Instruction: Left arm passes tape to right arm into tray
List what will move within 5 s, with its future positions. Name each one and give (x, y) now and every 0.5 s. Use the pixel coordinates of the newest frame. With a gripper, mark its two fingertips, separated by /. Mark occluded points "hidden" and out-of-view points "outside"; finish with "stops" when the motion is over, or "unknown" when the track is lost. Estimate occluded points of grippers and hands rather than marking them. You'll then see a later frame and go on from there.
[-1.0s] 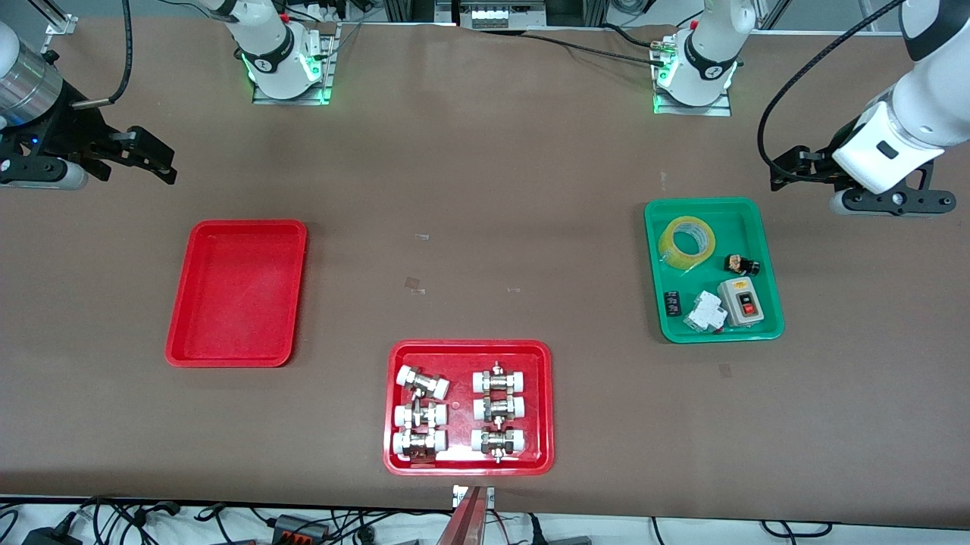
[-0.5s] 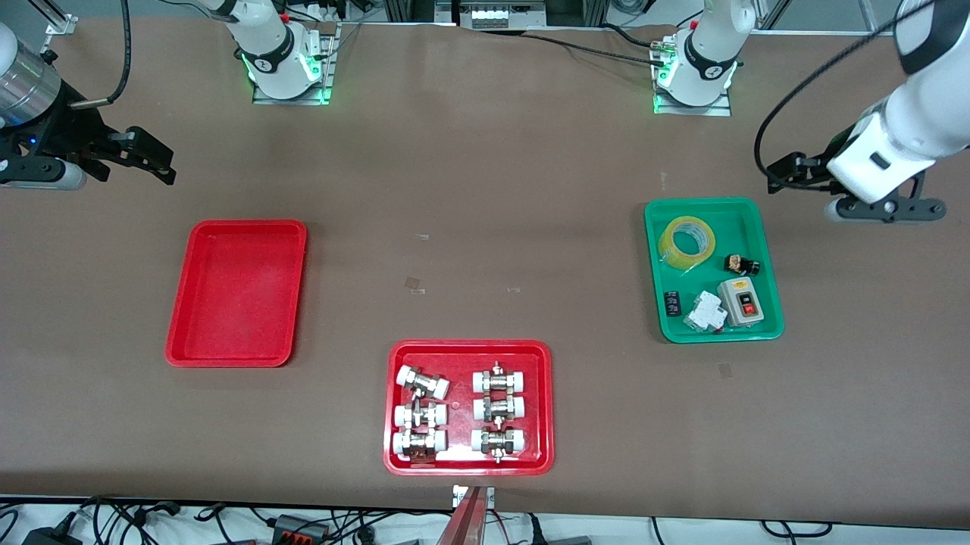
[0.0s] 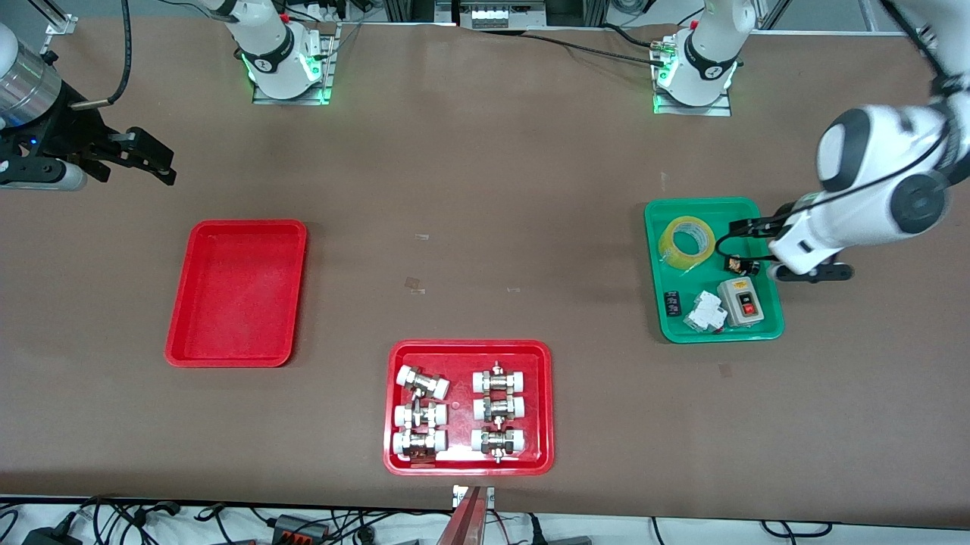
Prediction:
yellow tape roll: (687, 242) (687, 242) (687, 242) (692, 242) (713, 231) (641, 238) (553, 249) (465, 260) (447, 270) (434, 283) (430, 290)
robot's left gripper: (733, 231)/(778, 230) (704, 231)/(742, 230) (699, 238)/(727, 237) (708, 239)/(716, 239) (733, 227)/(742, 227) (702, 226)/(713, 227) (557, 236)/(566, 233) (478, 242)/(485, 236) (463, 237)/(468, 228) (431, 261)/(432, 251) (433, 266)/(434, 256)
robot's right gripper: (109, 177)/(170, 180) (109, 176)/(170, 180) (109, 176)/(170, 180) (109, 176)/(170, 179) (109, 176)/(170, 179) (110, 177)/(171, 181) (117, 182)/(177, 185) (150, 189)/(205, 190) (244, 208)/(283, 197) (364, 261)/(399, 249) (380, 294)/(415, 284)

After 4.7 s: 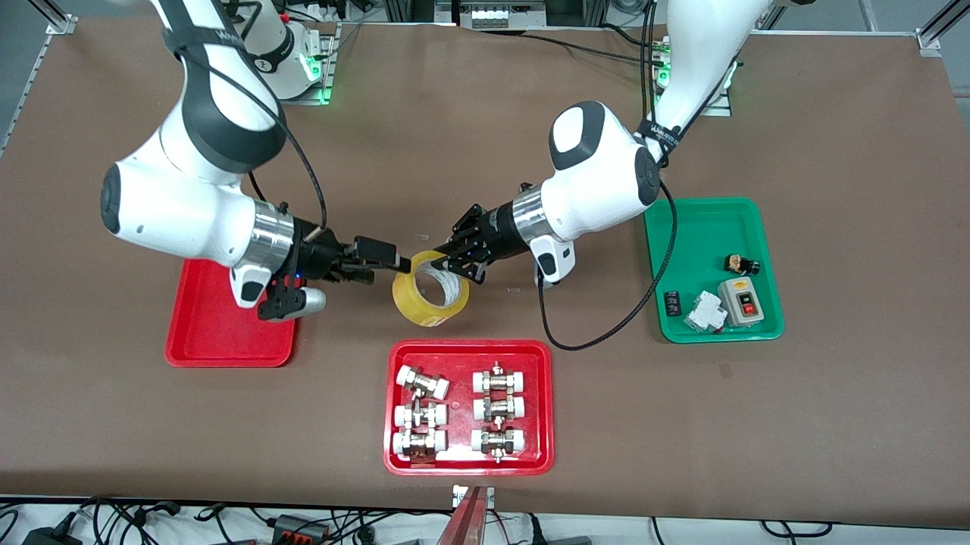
yellow tape roll: (430, 289) (430, 290) (430, 291) (415, 297) (355, 299) (274, 288) (259, 279) (244, 281) (235, 291) (230, 300) (230, 300)
robot's left gripper: (433, 265)/(434, 255) (433, 266)/(434, 256) (433, 267)/(434, 256) (464, 314)/(464, 278) (590, 321)/(617, 288) (756, 239)/(814, 241) (754, 216)/(812, 222) (772, 206)/(831, 210) stops
robot's right gripper: (373, 279)/(408, 268) (386, 295)/(421, 285) (398, 296)/(419, 289) (397, 298)/(417, 291) (319, 300)/(336, 294) (246, 289)/(257, 281) (234, 280)/(242, 270) (224, 284)/(238, 268) (194, 306)/(220, 280) (177, 310)/(211, 283) (160, 256)/(210, 239)

